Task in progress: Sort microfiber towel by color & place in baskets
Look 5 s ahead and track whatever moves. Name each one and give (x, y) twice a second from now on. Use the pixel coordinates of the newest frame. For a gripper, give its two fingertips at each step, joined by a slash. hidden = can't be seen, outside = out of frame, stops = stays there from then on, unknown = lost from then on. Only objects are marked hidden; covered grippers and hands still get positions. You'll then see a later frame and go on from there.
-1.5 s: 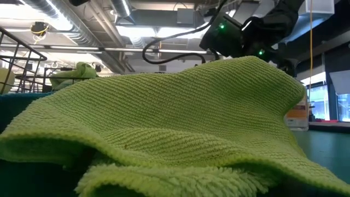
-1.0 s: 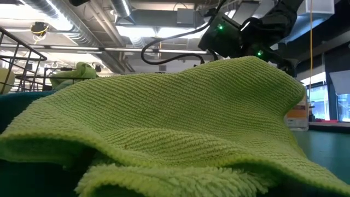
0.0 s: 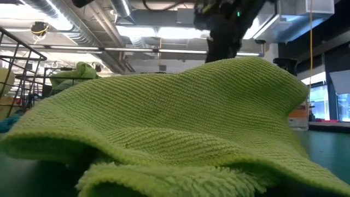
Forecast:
teal microfiber towel: (134, 108) (177, 82) (219, 55) (261, 30) (314, 16) hidden hidden hidden hidden hidden hidden
robot's right gripper: (202, 75)/(202, 75) (206, 6)/(206, 6) outside outside outside outside outside outside outside outside outside

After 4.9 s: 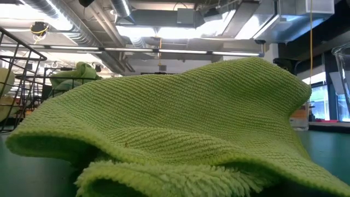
green microfiber towel: (179, 130) (179, 130) (179, 130) (179, 130) (179, 130) (179, 130) (179, 130) (176, 131) (173, 131) (166, 109) (166, 30)
robot's left gripper: outside outside outside outside (159, 5)/outside (166, 52)/(161, 39) (167, 82)/(160, 67) (157, 148)/(148, 148) (154, 150)/(150, 150) (157, 85)/(157, 85) (154, 6)/(154, 5)

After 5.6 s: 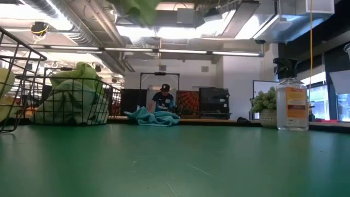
green microfiber towel: (137, 3) (105, 20) (88, 34) (87, 47) (91, 57) (91, 63) (92, 68) (90, 74) (87, 78) (84, 80) (80, 79)
robot's left gripper: outside (94, 1)/(94, 0) (78, 23)/(78, 23) (82, 28)/(83, 28) (87, 43)/(87, 43) (91, 61)/(91, 61) (89, 66)/(89, 67) (85, 66)/(88, 69) (80, 74)/(82, 77) (75, 75)/(79, 79) (55, 70)/(57, 75)

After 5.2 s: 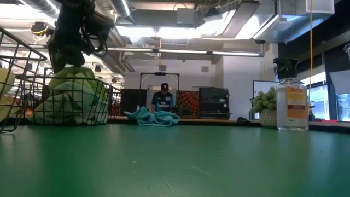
teal microfiber towel: (153, 118) (153, 118) (153, 118) (153, 118) (153, 118) (153, 118) (153, 118) (153, 118) (153, 118) (160, 118) (175, 106)
robot's left gripper: (55, 67)/(57, 72) (56, 63)/(60, 65) (103, 47)/(107, 43) (140, 47)/(145, 43) (152, 77)/(157, 76) (156, 100)/(162, 99) (153, 112)/(159, 112) (154, 122)/(160, 122) (156, 124)/(159, 124) (165, 125)/(166, 125) (181, 86)/(182, 86)
robot's right gripper: outside outside outside outside outside outside outside outside outside outside (259, 13)/(256, 15)

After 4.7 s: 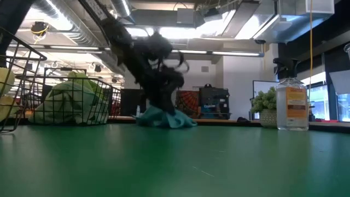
teal microfiber towel: (165, 118) (181, 97) (186, 85) (186, 78) (187, 69) (188, 60) (189, 54) hidden hidden hidden hidden
robot's left gripper: (173, 116)/(173, 116) (183, 63)/(183, 63) (185, 34)/(185, 34) (192, 12)/(192, 12) outside (195, 0)/outside outside outside outside outside outside
robot's right gripper: outside (251, 28)/(249, 28) (205, 5)/(206, 8) (200, 10)/(201, 13) (194, 10)/(194, 14) (195, 12)/(195, 12) outside outside outside outside outside

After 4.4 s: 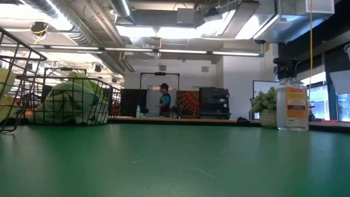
robot's left gripper: outside outside (82, 10)/(77, 3) (81, 24)/(75, 18) (80, 37)/(73, 32) (81, 34)/(75, 31) (87, 42)/(82, 39) stops

